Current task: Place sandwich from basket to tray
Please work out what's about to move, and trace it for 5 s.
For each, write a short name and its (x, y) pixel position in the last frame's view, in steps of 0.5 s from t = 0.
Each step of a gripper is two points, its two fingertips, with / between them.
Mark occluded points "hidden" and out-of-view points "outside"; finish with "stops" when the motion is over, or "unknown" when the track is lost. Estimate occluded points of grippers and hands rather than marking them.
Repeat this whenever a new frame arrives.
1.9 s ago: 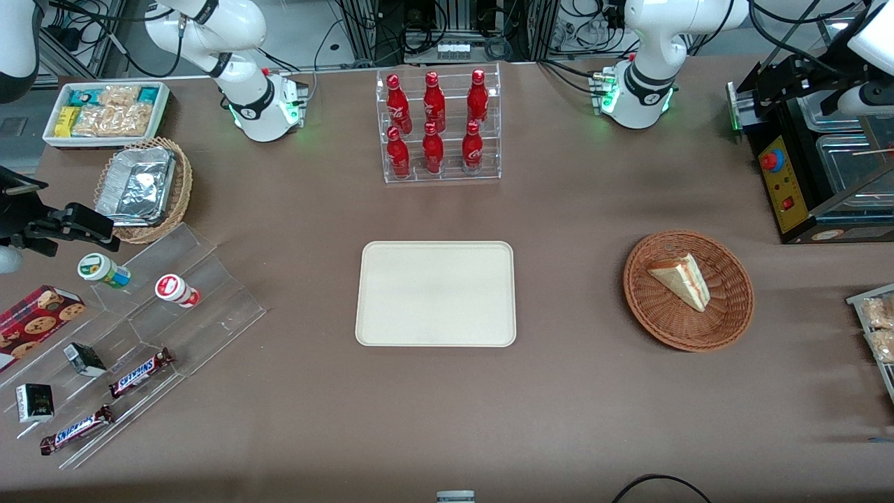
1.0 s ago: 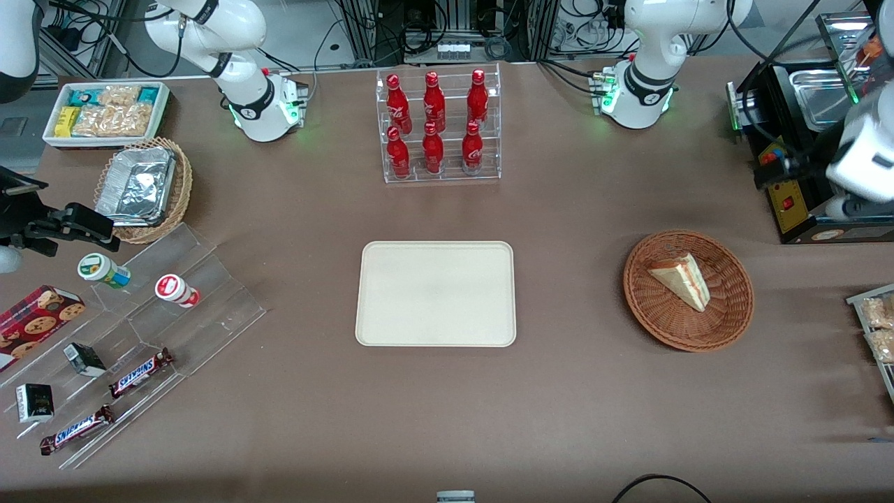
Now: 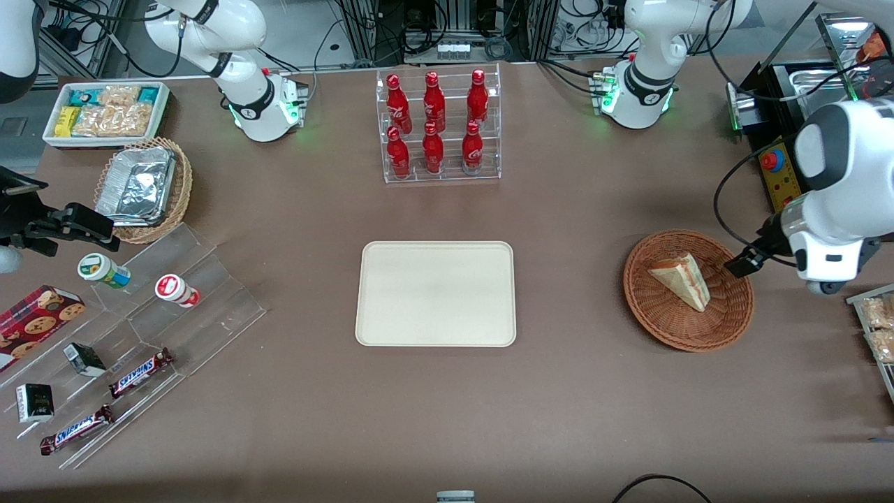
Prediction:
triangular sandwich: (682, 279) (682, 279) (682, 279) (682, 279) (682, 279) (682, 279) (682, 279) (684, 281) (663, 281) (638, 281) (588, 288)
gripper: (730, 266)/(759, 236) (706, 282)/(727, 251) (690, 288)/(710, 257) (679, 289)/(699, 260) (675, 287)/(696, 258) (671, 284)/(692, 255) (669, 277)/(681, 260) (673, 272)/(680, 262) (685, 262)/(694, 251) (646, 262)/(657, 253) (573, 260)/(587, 253)

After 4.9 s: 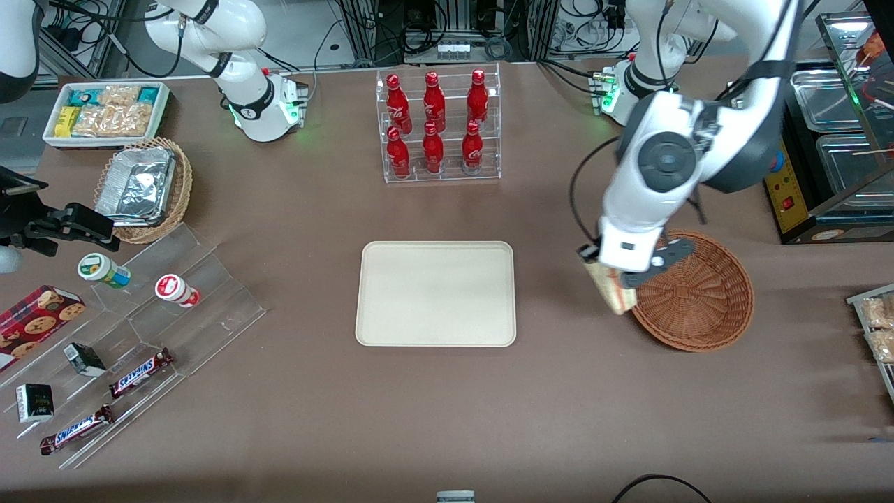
triangular sandwich: (610, 284) (532, 300) (490, 303) (478, 295) (472, 291) stops
gripper: (597, 258)/(610, 250) (517, 274)/(530, 269) (481, 278)/(493, 274) (465, 267)/(477, 265) (467, 271)/(479, 270) (462, 271)/(488, 268) (458, 271)/(496, 262) (498, 265)/(540, 248) (587, 242)/(632, 216) (680, 218)/(729, 192) (751, 196)/(804, 176)

